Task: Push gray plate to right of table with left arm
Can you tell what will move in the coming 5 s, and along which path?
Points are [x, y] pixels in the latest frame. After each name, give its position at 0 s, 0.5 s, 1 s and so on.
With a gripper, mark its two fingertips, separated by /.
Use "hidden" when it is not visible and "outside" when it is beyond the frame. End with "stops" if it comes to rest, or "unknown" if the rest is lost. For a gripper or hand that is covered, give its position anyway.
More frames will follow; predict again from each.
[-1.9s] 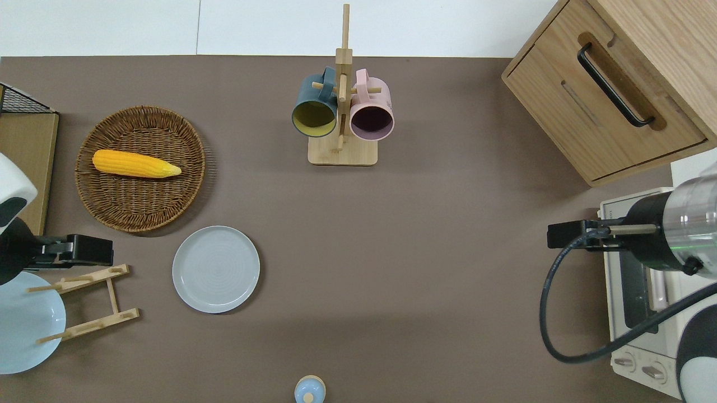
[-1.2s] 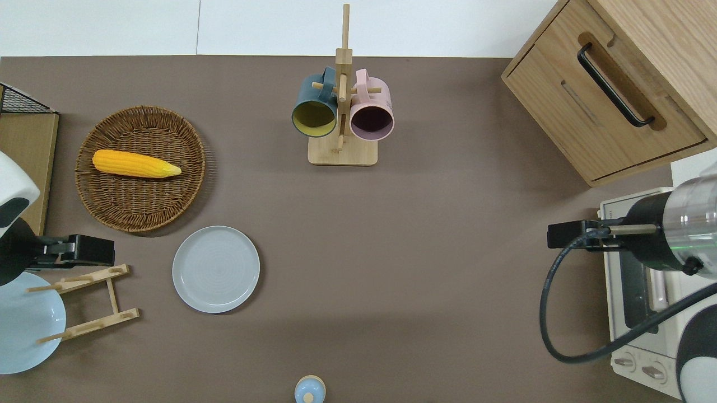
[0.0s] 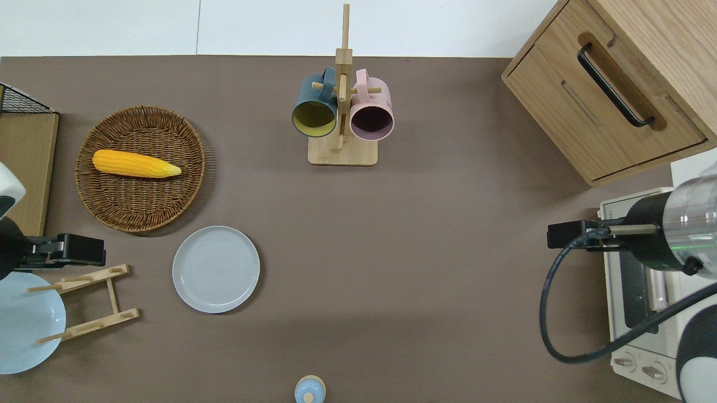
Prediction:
gray plate: [216, 269] [216, 269] [216, 269] [216, 269] [216, 269] [216, 269] [216, 269] [216, 269] [216, 269] [219, 276] [223, 285]
robot's left gripper: [102, 259]/[35, 266] [93, 261]/[27, 270] [103, 262]/[41, 272] [125, 270]/[68, 279] [146, 285]/[95, 293] [165, 289]/[120, 297] [177, 292]/[136, 301] [188, 293]/[152, 301] [196, 291]/[171, 296] [188, 292]/[182, 294] [186, 292]/[184, 293]

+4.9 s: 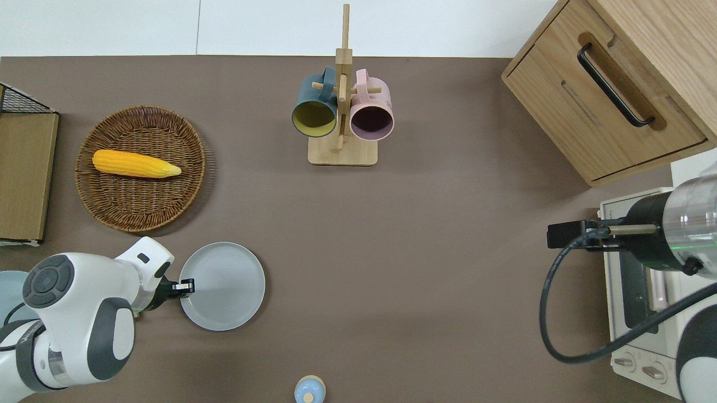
gray plate: [222, 285] [227, 283] [255, 283] [285, 283] [312, 282] [335, 280] [359, 278] [378, 279] [394, 281] [411, 284] [425, 287]
robot's left gripper: [186, 292]/[183, 293] [189, 291]/[188, 292] [225, 290]/[224, 291] [254, 295]/[253, 295] [274, 296]/[273, 297] [301, 296]/[300, 297] [323, 295]/[321, 295] [346, 299]/[345, 299] [358, 300]/[357, 300] [377, 303]/[376, 303] [390, 308]/[389, 309]

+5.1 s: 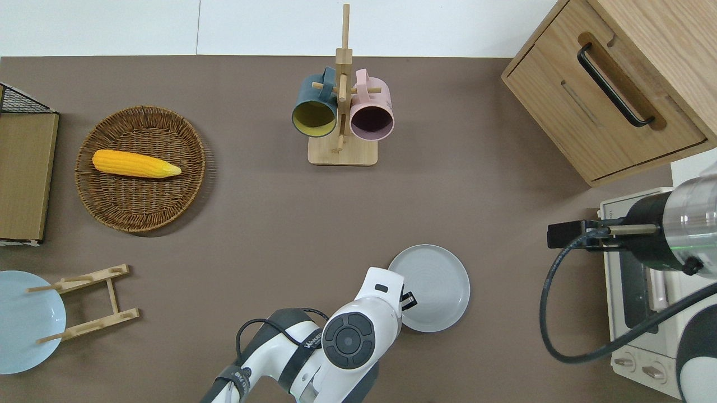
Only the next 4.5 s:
robot's left gripper: [393, 308]/[391, 309] [406, 299]/[385, 311] [406, 295]/[371, 314] [380, 293]/[341, 308] [297, 284]/[252, 294] [212, 274]/[163, 285] [158, 275]/[103, 289] [124, 282]/[61, 298] [115, 273]/[51, 288] [100, 272]/[33, 288]

